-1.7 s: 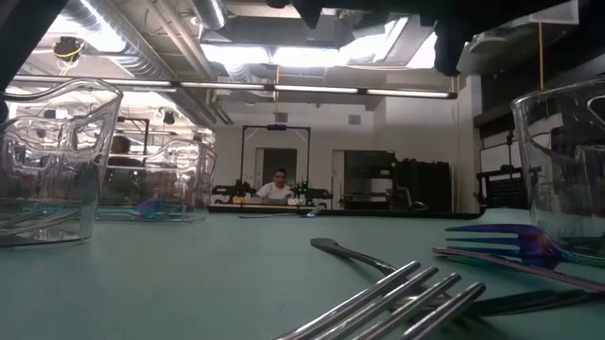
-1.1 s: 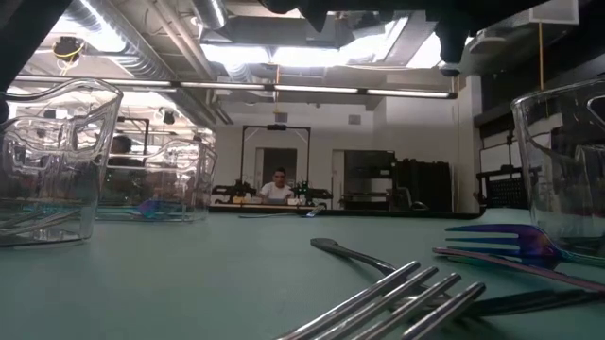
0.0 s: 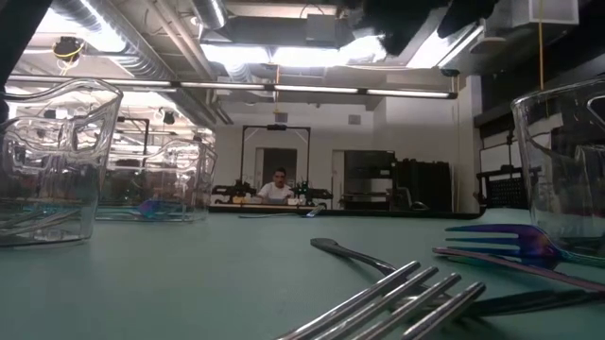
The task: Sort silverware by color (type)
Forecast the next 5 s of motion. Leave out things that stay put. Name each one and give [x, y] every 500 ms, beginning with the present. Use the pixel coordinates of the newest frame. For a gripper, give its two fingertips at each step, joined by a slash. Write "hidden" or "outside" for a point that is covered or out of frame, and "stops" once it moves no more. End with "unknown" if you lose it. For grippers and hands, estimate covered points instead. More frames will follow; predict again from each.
black fork: [444, 288] [444, 288] [444, 288] [444, 288] [444, 288] [442, 287] [426, 273] [440, 176] [454, 79] [475, 21] [509, 43]
robot's left gripper: outside [395, 59]/[355, 48] [405, 179]/[361, 179] [390, 258]/[345, 264] [392, 261]/[351, 270] [376, 266]/[359, 270] [358, 274]/[357, 275] [324, 138]/[324, 138] [449, 35]/[448, 35] outside outside
robot's right gripper: [437, 36]/[438, 40] [437, 36]/[438, 40] [438, 37]/[439, 40] [439, 37]/[440, 41] [440, 29]/[441, 34] outside [482, 32]/[477, 37] [486, 49]/[481, 53] [497, 55]/[491, 58] outside/[482, 2] outside

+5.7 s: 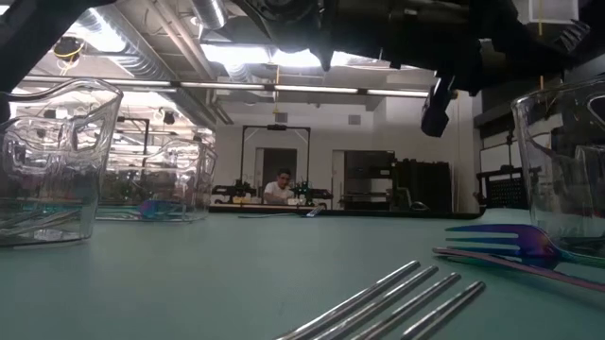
black fork: [560, 76] [567, 84] [562, 94] [584, 242] stops
robot's left gripper: [576, 52]/[577, 51] [588, 49]/[589, 48] [585, 58]/[589, 53] [576, 64]/[589, 51] [564, 70]/[576, 59] outside outside outside [348, 88]/[354, 79] [306, 158]/[313, 154] [294, 197]/[302, 196]
robot's right gripper: outside [480, 2]/[476, 5] [480, 3]/[476, 6] [480, 3]/[476, 6] [480, 3]/[476, 6] [485, 2]/[480, 6] outside/[476, 1] outside/[476, 1] outside/[475, 1] outside outside

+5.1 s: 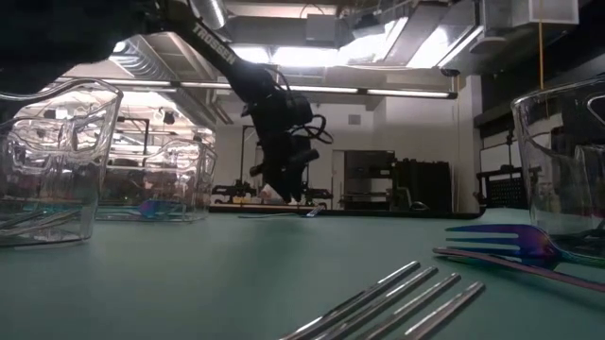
iridescent fork: [281, 214] [281, 214] [281, 214] [281, 214] [280, 214] [281, 208] [288, 178] [293, 128] [258, 62] [230, 8] [110, 102]
robot's left gripper: [292, 200]/[300, 199] [291, 208]/[299, 208] [286, 209]/[295, 209] [271, 217]/[278, 217] [272, 219]/[274, 219] [273, 217]/[274, 217] [290, 178]/[291, 178] [290, 128]/[291, 127] [284, 67]/[284, 66] [207, 11]/[207, 10] [131, 76]/[131, 76]
robot's right gripper: outside/[452, 1] [452, 2]/[448, 7] [452, 2]/[448, 7] [452, 2]/[448, 7] [452, 2]/[448, 7] [452, 2]/[448, 7] [452, 2]/[448, 7] [452, 2]/[448, 7] [457, 0]/[452, 7] outside/[447, 0] outside

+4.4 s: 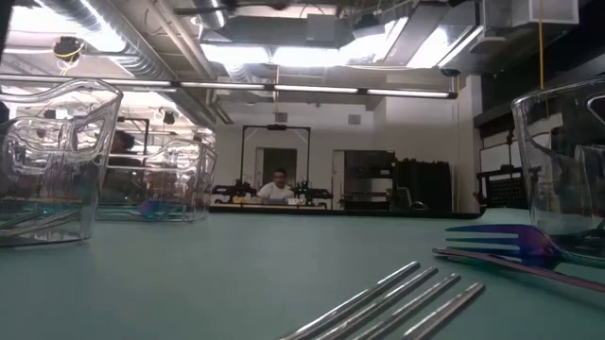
iridescent fork: [230, 8] hidden [107, 122] [106, 158] [117, 175] [128, 192] [133, 203] stops
robot's left gripper: [235, 9]/[235, 8] [137, 60]/[137, 59] [118, 139]/[117, 139] [94, 164]/[94, 164] stops
robot's right gripper: outside/[451, 5] outside outside outside outside outside outside outside outside outside outside

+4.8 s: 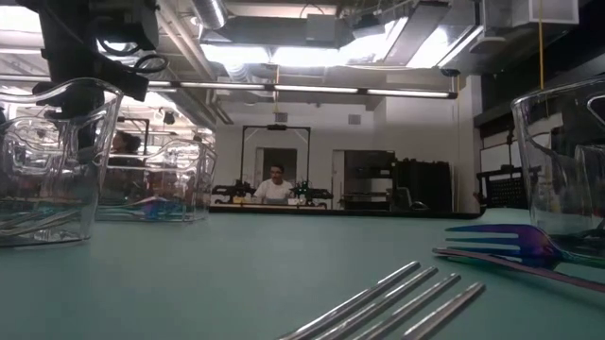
iridescent fork: [541, 247] [541, 247] [541, 247] [541, 247] [541, 247] [539, 247] [538, 247] [524, 249] [499, 247] [464, 197] [454, 62]
iridescent utensil with pinkish handle: [526, 268] [526, 268] [526, 268] [526, 268] [526, 268] [523, 269] [521, 270] [503, 275] [482, 279] [464, 282] [460, 282]
robot's left gripper: [95, 163]/[92, 165] [95, 163]/[93, 165] [96, 163]/[93, 164] [100, 163]/[98, 164] [106, 162]/[104, 163] [106, 162]/[104, 163] [106, 162]/[104, 163] [106, 162]/[104, 163] [106, 162]/[105, 163] [109, 162]/[107, 163] [142, 112]/[141, 108]
robot's right gripper: outside outside outside outside outside outside outside outside outside [572, 177]/[573, 177] outside

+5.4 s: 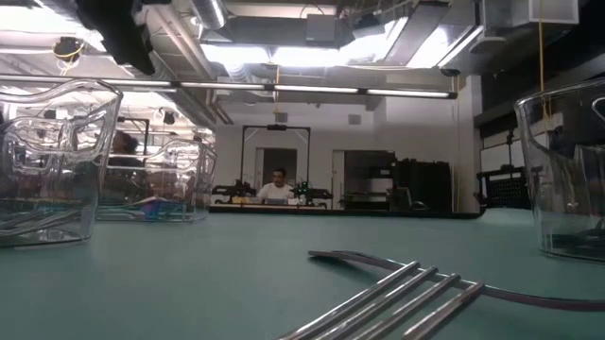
robot's left gripper: [152, 73]/[148, 65] [155, 22]/[147, 6] outside outside outside outside outside outside outside outside outside

